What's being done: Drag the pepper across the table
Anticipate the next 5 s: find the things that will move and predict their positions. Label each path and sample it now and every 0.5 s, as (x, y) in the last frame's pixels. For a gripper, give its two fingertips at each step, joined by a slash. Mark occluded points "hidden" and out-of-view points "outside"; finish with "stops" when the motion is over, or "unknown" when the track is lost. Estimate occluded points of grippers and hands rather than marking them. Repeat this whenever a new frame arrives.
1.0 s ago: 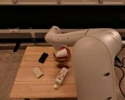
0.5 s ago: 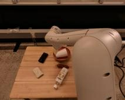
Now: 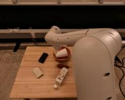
dark red pepper: (63, 66) (63, 66) (63, 66) (63, 66) (63, 66) (63, 66) (63, 66) (63, 66) (63, 66) (62, 68) (59, 68)
plastic bottle with white label: (61, 77) (61, 77) (61, 77) (61, 77) (61, 77) (61, 77) (61, 77) (61, 77) (61, 77) (61, 80) (61, 80)
robot's right gripper: (55, 54)/(64, 46) (55, 54)/(64, 46) (54, 56)/(63, 48) (50, 66)/(58, 56) (49, 73)/(56, 63) (50, 73)/(56, 63) (50, 72)/(56, 62) (51, 71)/(57, 62) (54, 69)/(57, 64) (55, 67)/(56, 66) (53, 66)/(53, 65)

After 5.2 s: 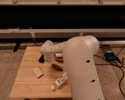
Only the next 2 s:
dark red pepper: (57, 68) (51, 65) (47, 65) (43, 64) (40, 64)
robot's right gripper: (50, 65)/(50, 64) (44, 63)/(44, 63) (40, 64)/(40, 62) (34, 67)/(36, 58) (31, 66)/(34, 54)

